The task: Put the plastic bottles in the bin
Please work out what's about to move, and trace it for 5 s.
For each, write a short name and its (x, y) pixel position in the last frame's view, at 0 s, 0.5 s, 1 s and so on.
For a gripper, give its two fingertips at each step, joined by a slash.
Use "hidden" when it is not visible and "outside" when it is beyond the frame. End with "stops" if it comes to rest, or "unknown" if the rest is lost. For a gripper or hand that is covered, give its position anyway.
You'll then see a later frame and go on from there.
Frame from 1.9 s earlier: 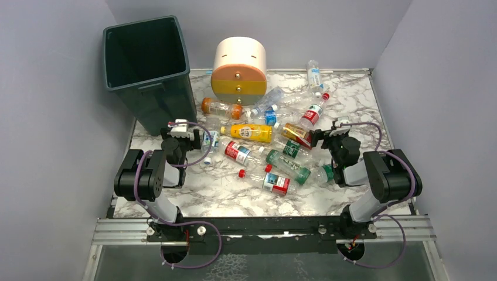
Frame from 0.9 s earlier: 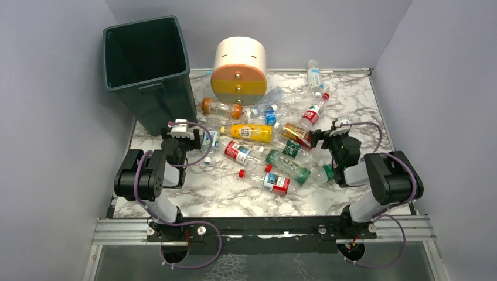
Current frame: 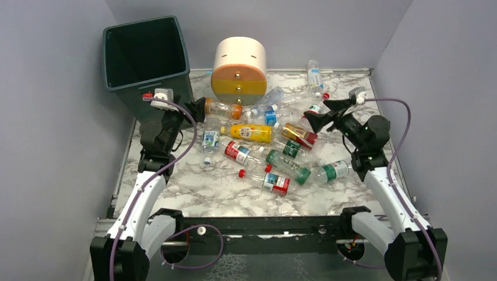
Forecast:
small clear bottle with blue label: (210, 140) (210, 140) (210, 140) (210, 140) (210, 139) (208, 139) (210, 134) (213, 123) (217, 113) (230, 86) (228, 57)
left gripper: (175, 97)/(205, 98) (185, 88)/(214, 94) (200, 101)/(229, 117) (205, 110)/(224, 126) (197, 129)/(219, 136) (198, 140)/(219, 143) (201, 139)/(221, 142) (203, 132)/(223, 136) (206, 125)/(224, 130) (218, 99)/(237, 104) (217, 71)/(236, 76)
right gripper: (324, 102)/(304, 115) (320, 85)/(296, 102) (313, 110)/(291, 131) (313, 116)/(292, 136) stops

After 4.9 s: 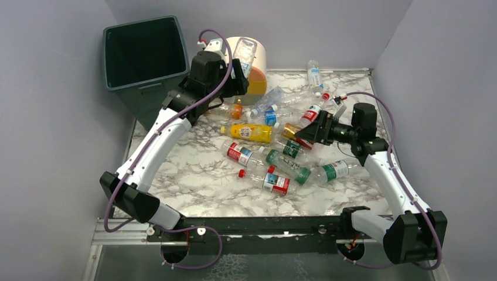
small clear bottle with blue label: (241, 64) (189, 39) (150, 32) (144, 37) (153, 63) hidden hidden hidden hidden hidden hidden
left gripper: (229, 78)/(248, 82) (180, 52)/(200, 56) (145, 46)/(166, 50) (136, 49)/(162, 53) (133, 49)/(163, 53) (161, 66)/(191, 73) (200, 90)/(229, 99) (235, 137)/(257, 145) (268, 163)/(273, 176) (280, 168)/(270, 186) (280, 173)/(270, 193)
right gripper: (315, 115)/(295, 134) (316, 115)/(296, 135) (316, 116)/(296, 136) (316, 116)/(296, 136) (316, 116)/(296, 136) (316, 116)/(296, 136) (316, 116)/(296, 136) (318, 113)/(297, 132) (327, 106)/(303, 126) (335, 102)/(310, 122) (335, 104)/(310, 123)

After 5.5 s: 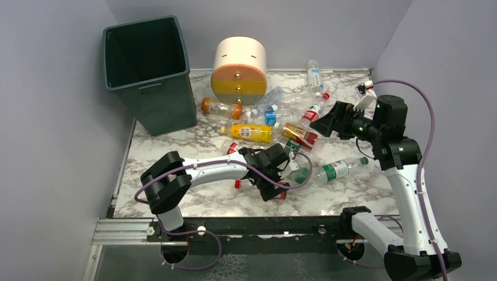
clear bottle with red label and cap: (265, 188) (264, 192) (261, 190) (259, 187) (257, 183) (258, 185) (258, 185) (259, 181) (260, 163) (256, 125) (246, 76)
left gripper: (280, 179)/(269, 199) (279, 184)/(270, 205) (275, 180)/(271, 199) (272, 174)/(271, 193) (264, 172)/(266, 193) (262, 175)/(264, 197) (260, 175)/(263, 197) (260, 172)/(264, 193) (260, 152)/(266, 174) (254, 114)/(264, 135) (239, 69)/(252, 87)

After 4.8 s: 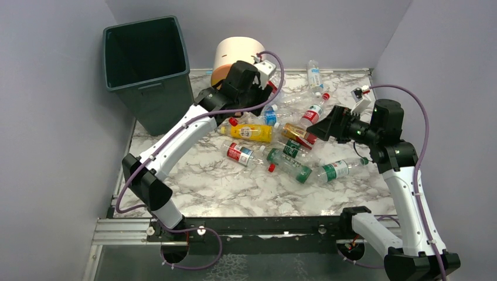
clear bottle with red label and cap: (255, 100) (232, 37) (186, 26) (166, 46) hidden hidden hidden hidden hidden hidden hidden
left gripper: (250, 90)/(262, 109) (221, 35)/(238, 51) (176, 27)/(196, 36) (152, 21)/(174, 26) (159, 22)/(182, 38) (192, 51)/(212, 78) (224, 104)/(242, 124) (233, 129)/(237, 146) (243, 141)/(220, 164) (243, 145)/(225, 167) (240, 149)/(226, 168)

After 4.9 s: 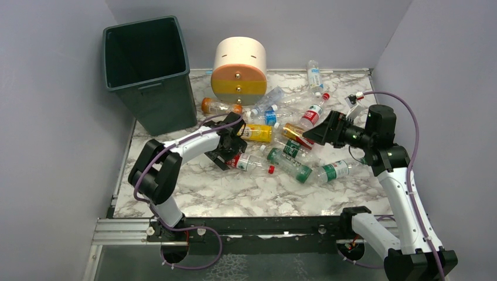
clear bottle with red label and cap: (245, 163) (238, 165) (238, 156) (239, 141) (240, 105) (208, 58) (171, 40) (140, 33) hidden hidden hidden
left gripper: (241, 149)/(227, 168) (238, 151)/(223, 168) (239, 142)/(222, 158) (241, 130)/(224, 145) (242, 93)/(228, 109) (214, 50)/(200, 71) (174, 29)/(159, 50) (140, 16)/(123, 35) (143, 13)/(115, 34) (145, 9)/(107, 33) (199, 47)/(164, 42)

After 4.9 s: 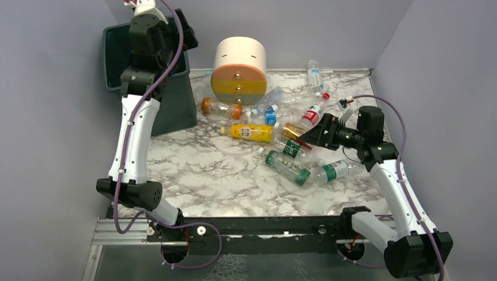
green tea bottle with white cap: (286, 167) (286, 167) (286, 167) (286, 167) (285, 168) (284, 170) (277, 167) (273, 157) (273, 147) (270, 144) (269, 143)
left gripper: (195, 42)/(159, 37) (231, 84)/(201, 80) (251, 109)/(225, 104) (254, 114)/(229, 108) (253, 116)/(230, 110) (253, 121)/(231, 114) (255, 126)/(232, 116) (259, 128)/(235, 124) (261, 130)/(240, 133) (262, 129)/(244, 137) (264, 127)/(248, 136)
right gripper: (322, 116)/(299, 138) (319, 119)/(297, 142) (310, 125)/(293, 148) (293, 132)/(285, 158) (285, 148)/(280, 170) (286, 157)/(279, 173) (282, 155)/(272, 170) (278, 145)/(267, 159) (278, 135)/(266, 149) (276, 132)/(263, 145) (275, 131)/(261, 144)

